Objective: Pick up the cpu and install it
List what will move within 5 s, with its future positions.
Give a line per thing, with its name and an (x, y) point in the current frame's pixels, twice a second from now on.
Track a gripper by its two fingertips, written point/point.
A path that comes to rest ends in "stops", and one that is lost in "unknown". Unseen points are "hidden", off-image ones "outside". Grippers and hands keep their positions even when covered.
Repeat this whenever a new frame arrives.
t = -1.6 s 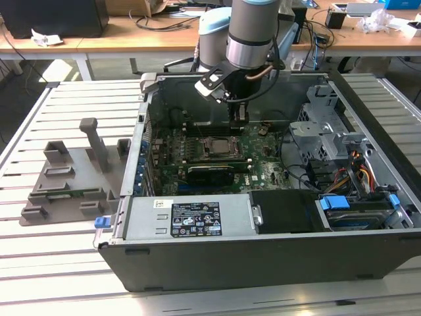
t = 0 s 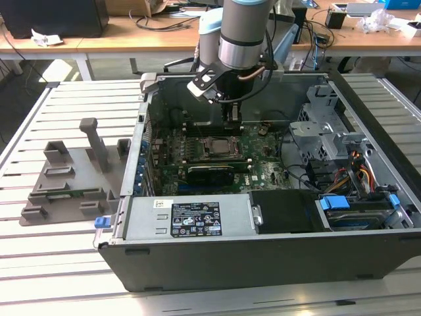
black robot gripper: (228, 132)/(228, 134) (226, 132)/(226, 134) (224, 132)/(224, 134) (224, 132)/(224, 134) (223, 132)/(223, 134) (220, 132)/(220, 134) (215, 136)/(215, 138) (212, 140)/(212, 142) (212, 144)/(212, 146) (218, 144)/(218, 146) (225, 142)/(225, 144)

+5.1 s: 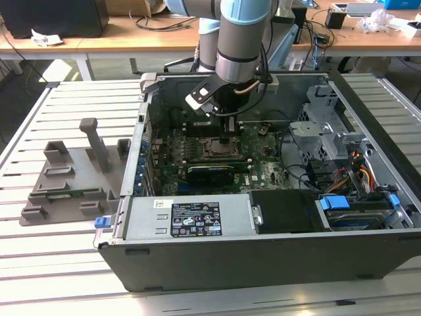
black robot gripper: (225, 142)/(225, 144) (226, 137)/(226, 139) (226, 132)/(226, 134) (226, 127)/(226, 129) (226, 123)/(226, 125) (227, 119)/(227, 121) (227, 115)/(227, 117) (227, 111)/(227, 113) stops

